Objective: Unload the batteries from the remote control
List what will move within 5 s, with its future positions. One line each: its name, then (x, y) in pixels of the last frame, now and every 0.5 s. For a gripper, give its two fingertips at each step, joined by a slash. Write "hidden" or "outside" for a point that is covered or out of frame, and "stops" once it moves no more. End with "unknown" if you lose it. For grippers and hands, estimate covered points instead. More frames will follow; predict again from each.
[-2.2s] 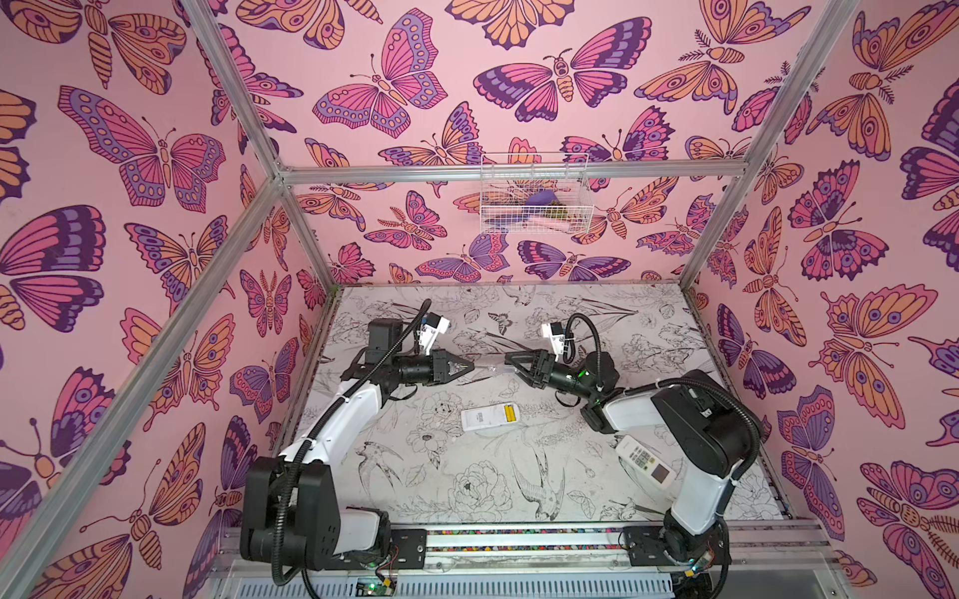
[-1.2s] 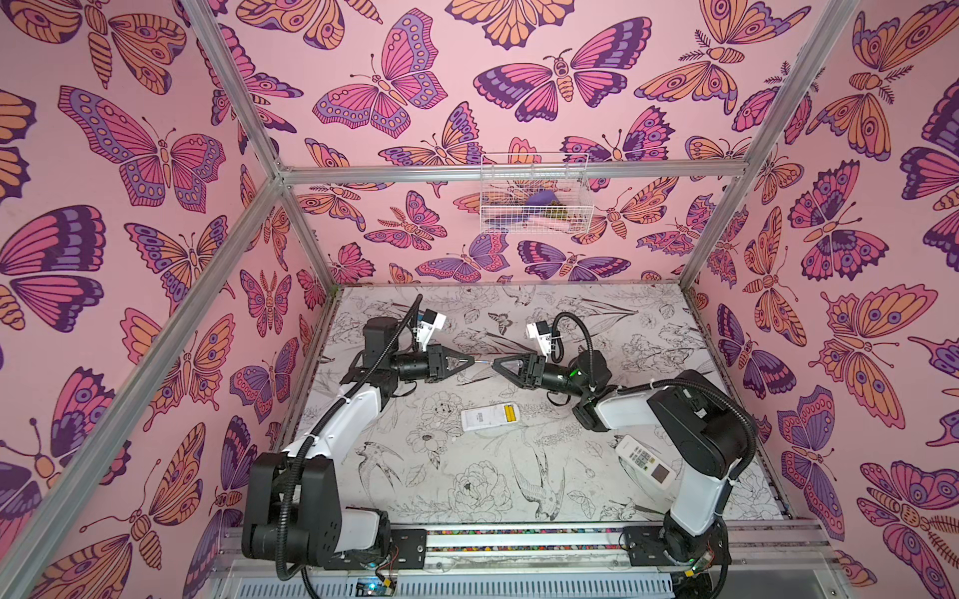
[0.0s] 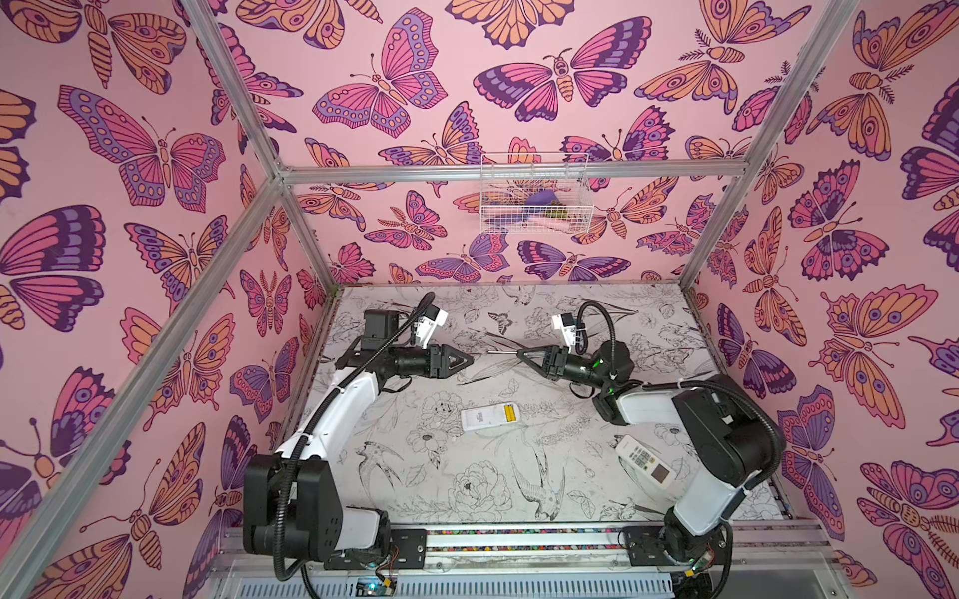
left gripper: (475, 358)/(472, 362) (478, 388)/(454, 403) (472, 419)/(445, 431) (467, 413)/(464, 435) (467, 411)/(468, 436) (470, 407)/(471, 428) stops
right gripper: (517, 352)/(518, 356) (532, 361)/(533, 367) (538, 380)/(539, 386) (529, 398)/(529, 408) (517, 406)/(519, 415) stops

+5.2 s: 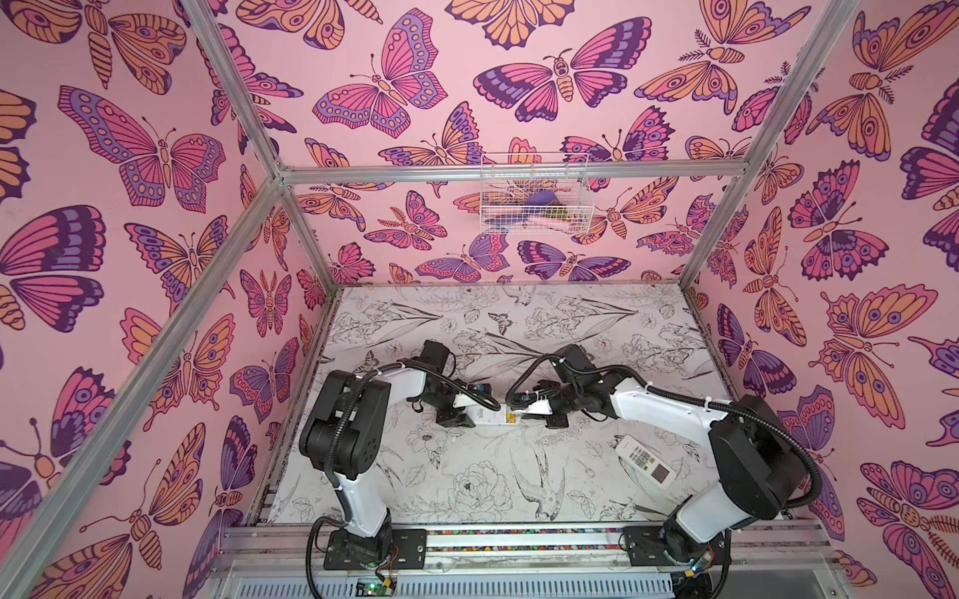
right gripper: (512, 410)/(517, 416) (513, 410)/(518, 416) (514, 411)/(518, 417) (521, 402)/(524, 408) (526, 393)/(529, 399) (527, 396)/(529, 402) (524, 400)/(526, 406) (524, 400)/(525, 406) (524, 402)/(526, 407) (524, 402)/(526, 406) (521, 390)/(523, 395)

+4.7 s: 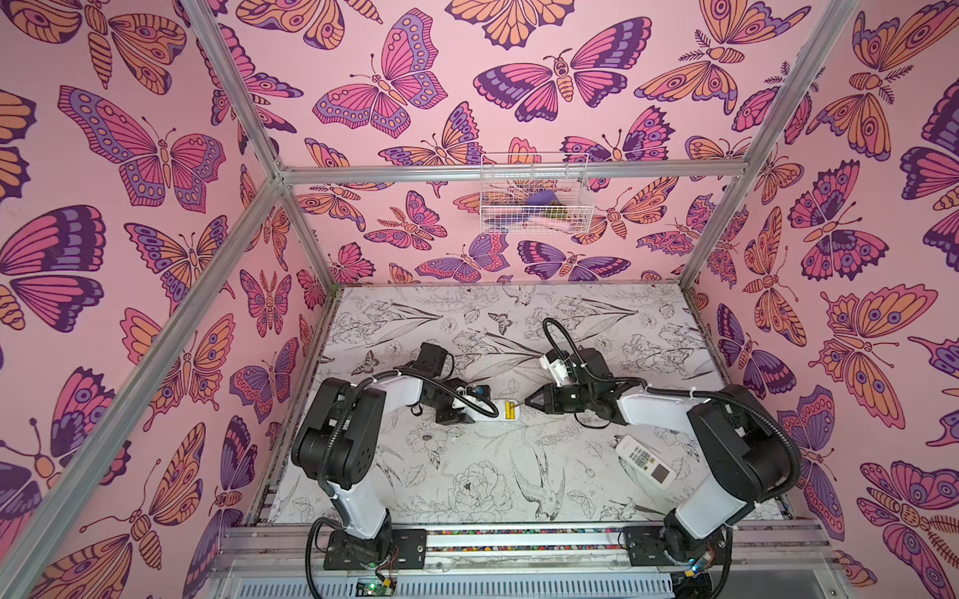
white remote control: (489, 410) (487, 389) (485, 376) (484, 367) (485, 349) (501, 340) (526, 367) (532, 397) (529, 407) stops
yellow battery: (508, 409) (502, 389) hidden hidden (481, 395) (481, 395) (481, 395) hidden hidden hidden hidden
yellow battery: (511, 409) (506, 389) (505, 376) (503, 365) (505, 341) (515, 329) (541, 359) (548, 387) (547, 395) stops
left gripper: (470, 401)/(472, 422) (469, 382)/(470, 400) (468, 368)/(468, 386) (466, 359)/(466, 377) (466, 347)/(472, 365) (481, 343)/(490, 358) (504, 374)/(518, 389) (513, 398)/(528, 414) (514, 407)/(529, 421) stops
right gripper: (524, 400)/(526, 404) (518, 382)/(520, 386) (514, 382)/(515, 386) (520, 385)/(521, 389) (532, 392)/(533, 398) (557, 386)/(559, 392) (580, 397)/(583, 403) (586, 408)/(589, 414) (585, 410)/(588, 416) stops

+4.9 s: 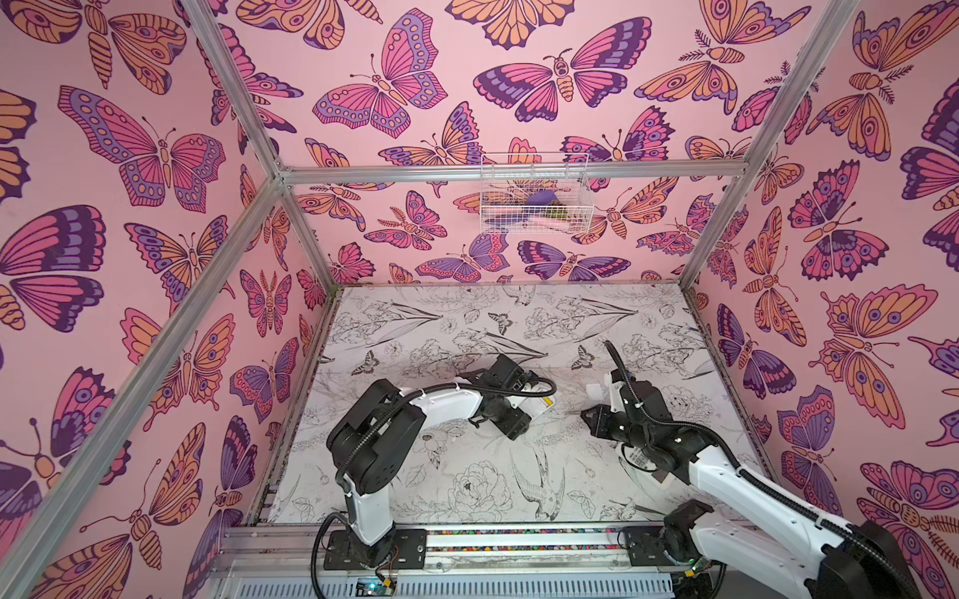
yellow battery: (545, 397) (545, 397) (545, 397) (545, 397) (543, 396) (534, 393) (515, 394) (502, 405) (499, 415) stops
left gripper: (509, 409)/(530, 427) (506, 403)/(532, 419) (496, 394)/(520, 406) (502, 386)/(493, 406) (496, 378)/(482, 399) (490, 371)/(476, 395) (486, 369)/(472, 393) (486, 371)/(472, 395) (493, 390)/(472, 409) (492, 398)/(479, 417) (492, 406)/(486, 424)
right gripper: (580, 412)/(583, 418) (578, 416)/(581, 422) (574, 411)/(577, 417) (569, 404)/(570, 410) (563, 399)/(566, 405) (555, 393)/(558, 399) (541, 390)/(543, 396) (524, 390)/(525, 396) (516, 395)/(517, 401) stops

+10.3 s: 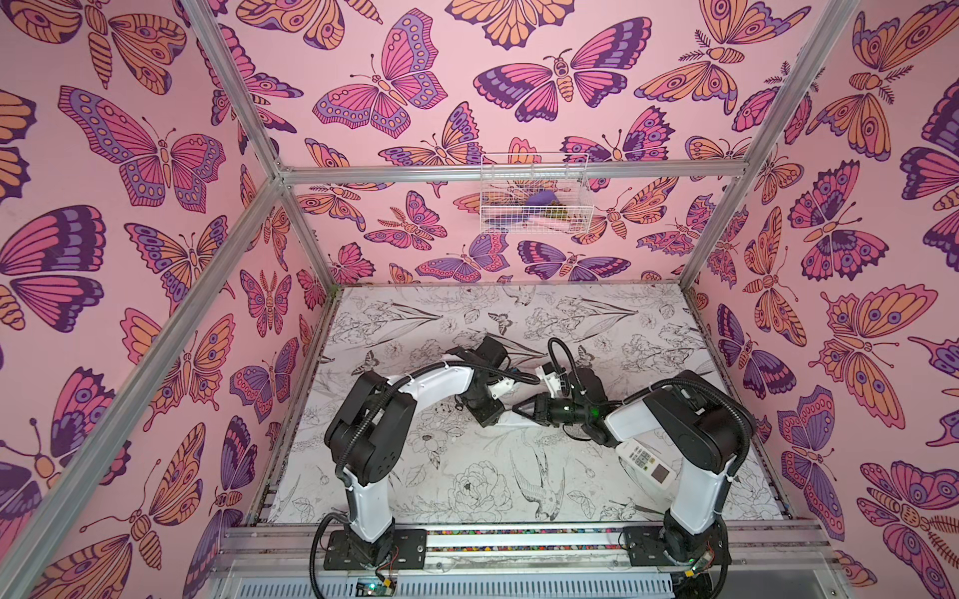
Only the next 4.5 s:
left gripper: (503, 410)/(489, 425) (501, 409)/(486, 422) (498, 403)/(481, 417) (494, 400)/(474, 414) (490, 404)/(471, 418) (489, 407)/(468, 421) (487, 410)/(466, 423) (497, 414)/(476, 425) (509, 417)/(488, 427) (514, 423)/(493, 430)
right gripper: (512, 406)/(514, 410) (512, 407)/(513, 413) (517, 407)/(518, 413) (533, 405)/(534, 411) (557, 400)/(558, 406) (571, 401)/(572, 407) (576, 399)/(579, 405) stops

